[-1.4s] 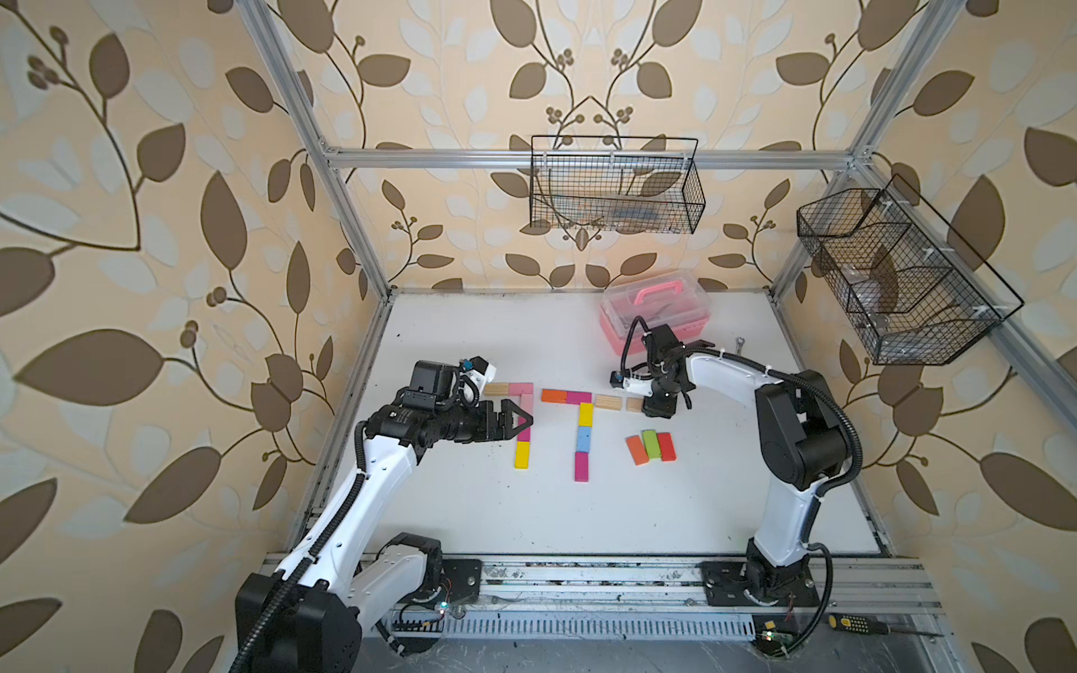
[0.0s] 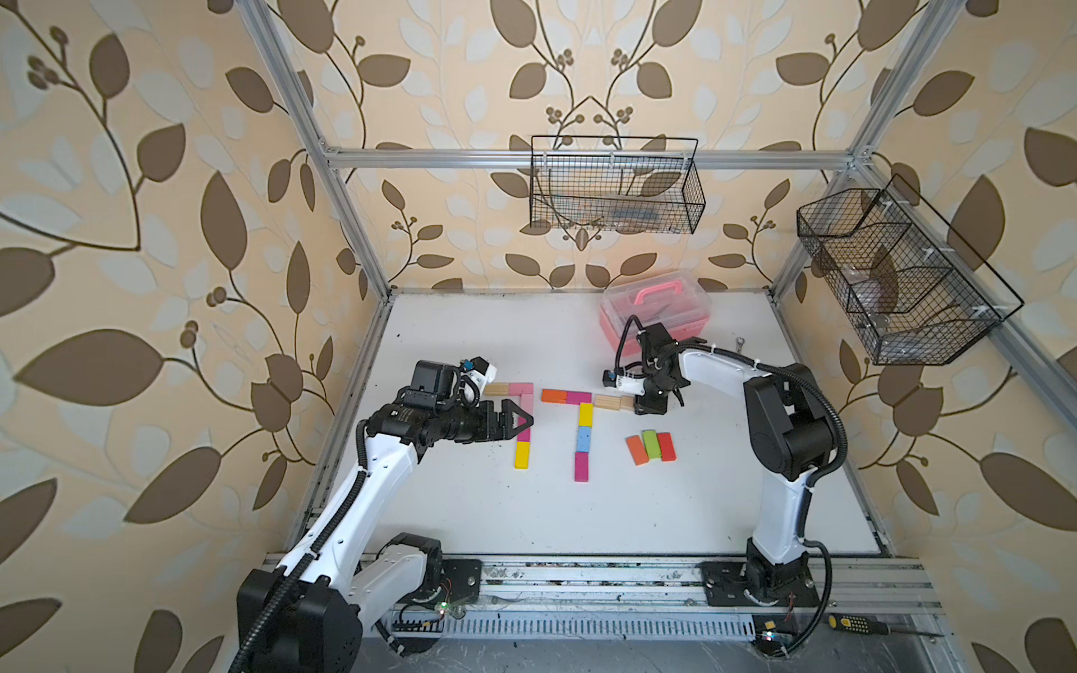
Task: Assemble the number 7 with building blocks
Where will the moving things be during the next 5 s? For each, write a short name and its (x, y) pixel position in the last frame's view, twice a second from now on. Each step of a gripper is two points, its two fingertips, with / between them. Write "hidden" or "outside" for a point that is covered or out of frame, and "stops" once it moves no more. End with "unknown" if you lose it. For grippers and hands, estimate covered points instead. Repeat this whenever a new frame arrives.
robot's left gripper: (501, 425)/(532, 421) (501, 426)/(532, 421) (501, 426)/(532, 421) (501, 427)/(532, 421) (500, 427)/(532, 421) (500, 427)/(532, 422) (500, 427)/(532, 422) (502, 427)/(533, 423) (531, 444)/(560, 446) stops
robot's right gripper: (636, 413)/(638, 399) (629, 410)/(631, 388) (609, 417)/(610, 396) (608, 409)/(609, 398) (616, 406)/(617, 397) (621, 410)/(622, 400) (623, 407)/(633, 370) (659, 358)/(690, 360) (628, 454)/(658, 453) (613, 449)/(636, 444) (621, 444)/(642, 440)

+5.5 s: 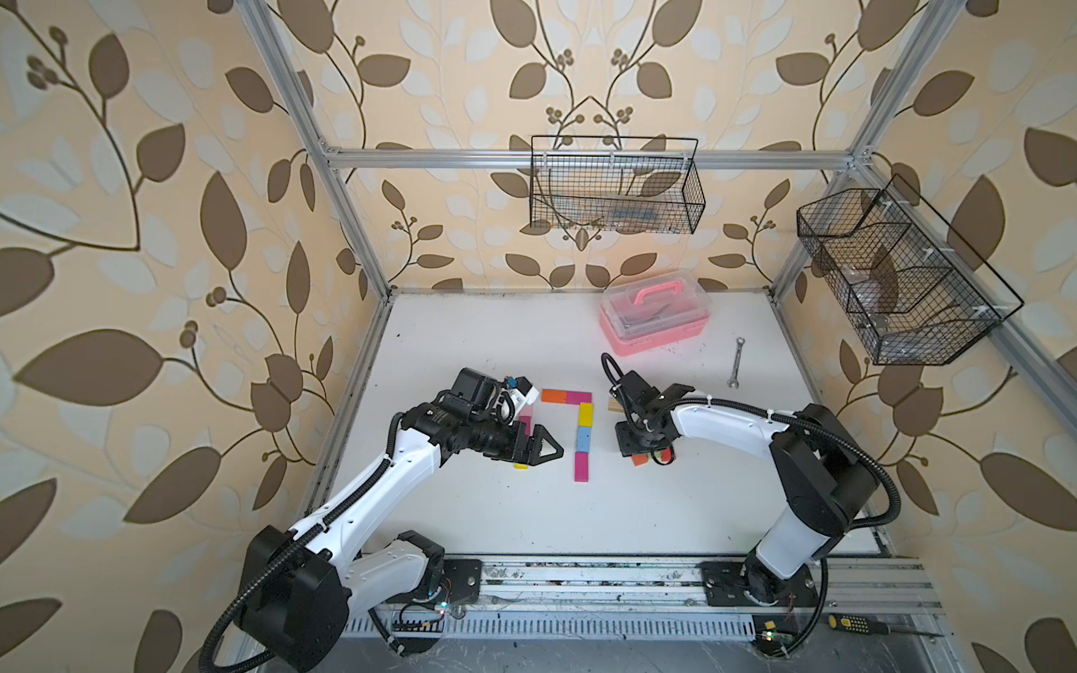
orange block: (638, 449) (661, 447) (670, 449) (661, 450) (657, 442) (654, 434) stops
green block: (651, 444) hidden hidden (703, 444) (703, 444) (703, 444) (703, 444) (703, 444) hidden hidden hidden
red block: (666, 446) hidden hidden (720, 444) (720, 444) (720, 444) (720, 444) (720, 444) hidden hidden hidden
robot's left gripper: (532, 450)/(562, 453) (532, 450)/(562, 453) (532, 450)/(562, 453) (531, 449)/(561, 452) (531, 449)/(561, 452) (531, 449)/(561, 452) (531, 449)/(561, 452) (531, 449)/(561, 453) (528, 446)/(559, 452) (515, 436)/(549, 445) (516, 436)/(549, 446)
robot's right gripper: (621, 448)/(642, 445) (628, 447)/(639, 446) (669, 450)/(680, 452) (653, 447)/(664, 448) (651, 437)/(662, 439) (647, 430)/(659, 432) (646, 427)/(660, 429) (640, 428)/(673, 436) (630, 438)/(659, 457) (632, 434)/(655, 456) (630, 426)/(651, 448)

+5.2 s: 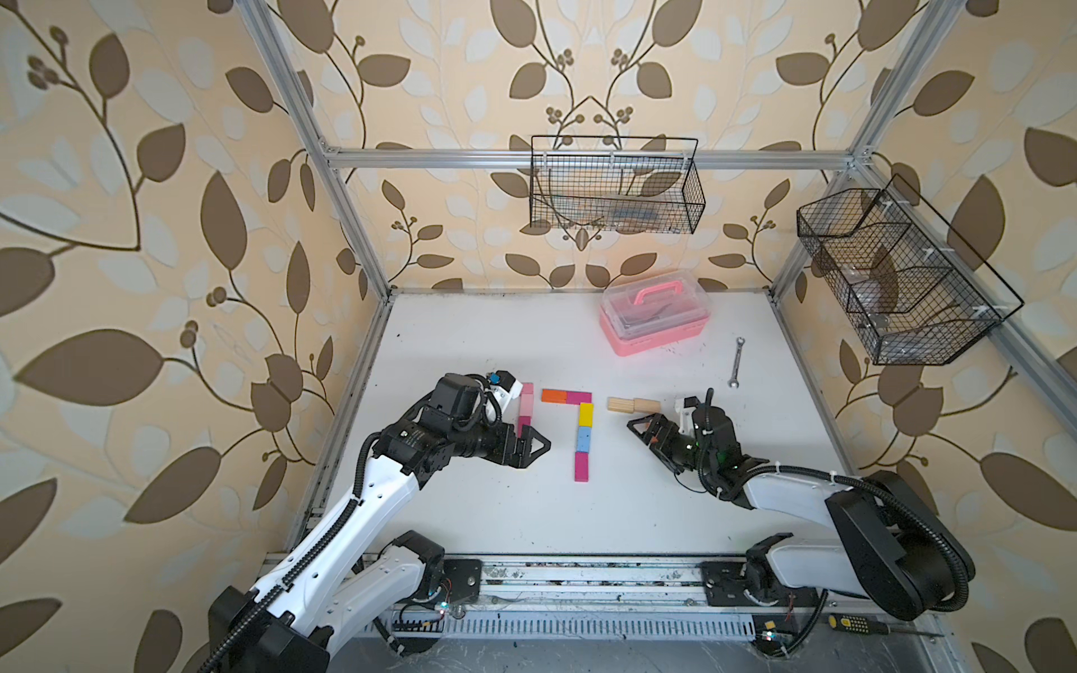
green block: hidden hidden hidden hidden (703, 444) (703, 444) (702, 444) (698, 443) (691, 432) (675, 444) (661, 455)
robot's right gripper: (630, 425)/(650, 447) (629, 422)/(649, 444) (630, 422)/(649, 444) (658, 382)/(684, 399) (688, 419)/(726, 432) (680, 433)/(714, 440) (681, 436)/(712, 442) (689, 441)/(702, 444) (685, 431)/(696, 432) (662, 436)/(674, 437) (652, 467)/(664, 469)

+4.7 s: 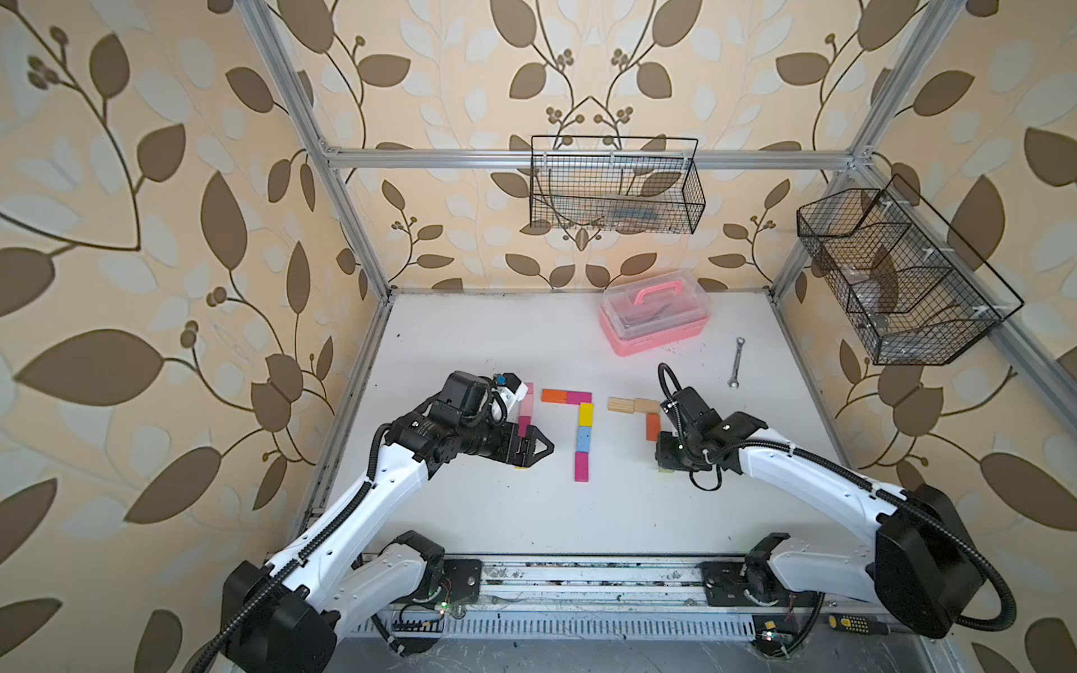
robot's left gripper: (519, 441)/(553, 449) (520, 442)/(553, 450) (520, 442)/(553, 450) (521, 443)/(554, 450) (521, 443)/(554, 450) (520, 441)/(553, 450) (496, 425)/(535, 433) stops
robot's right gripper: (658, 456)/(670, 458) (646, 460)/(656, 462) (643, 451)/(654, 454) (644, 451)/(668, 456) (641, 450)/(676, 458) (641, 412)/(675, 426) (630, 444)/(656, 465) (623, 454)/(649, 478) (628, 448)/(652, 473) (634, 445)/(656, 471) (613, 452)/(638, 474)

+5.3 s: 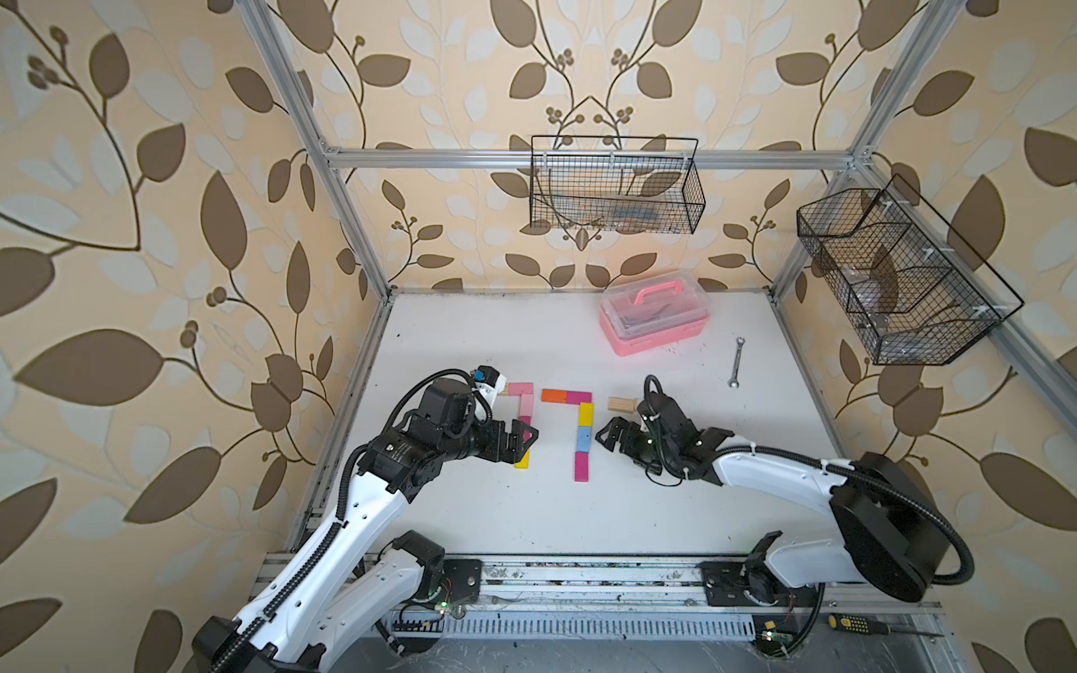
red block: hidden (722, 444) (722, 444) hidden hidden hidden hidden hidden (721, 444) (713, 441) (650, 422)
robot's right gripper: (597, 437)/(630, 455) (604, 444)/(642, 452) (600, 442)/(636, 450) (655, 441)/(685, 462) (639, 439)/(665, 457) (640, 437)/(667, 455) (653, 425)/(687, 440) (698, 425)/(739, 445) (701, 438)/(731, 450) (706, 440)/(716, 443) (644, 424)/(654, 425)

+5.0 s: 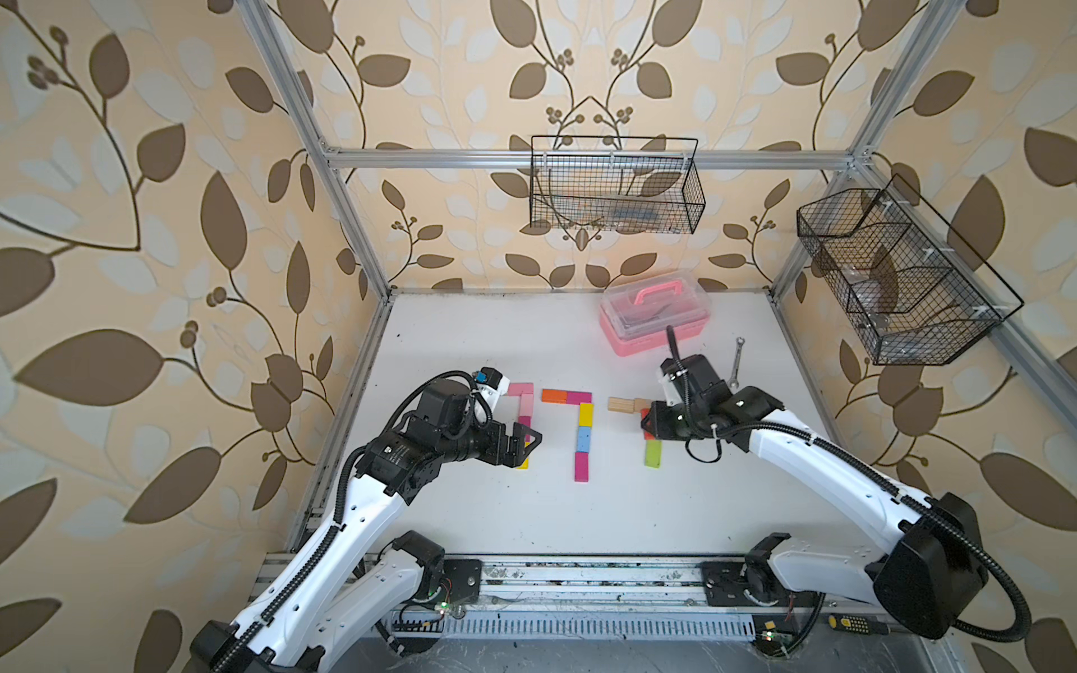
red block: (650, 422) (643, 480) (646, 476) stops
robot's left gripper: (504, 428)/(540, 438) (504, 427)/(540, 438) (504, 428)/(540, 438) (504, 428)/(540, 438) (504, 428)/(540, 438) (504, 428)/(540, 438) (504, 428)/(540, 438) (504, 428)/(540, 438) (504, 428)/(540, 438) (499, 426)/(537, 436) (434, 397)/(483, 391)
robot's right gripper: (644, 424)/(654, 425) (637, 481)/(648, 482) (642, 477)/(652, 479) (643, 475)/(653, 477) (640, 471)/(667, 476) (652, 456)/(682, 467) (640, 454)/(667, 462) (637, 451)/(663, 458) (636, 451)/(660, 458) (655, 426)/(680, 437) (737, 354)/(772, 365)

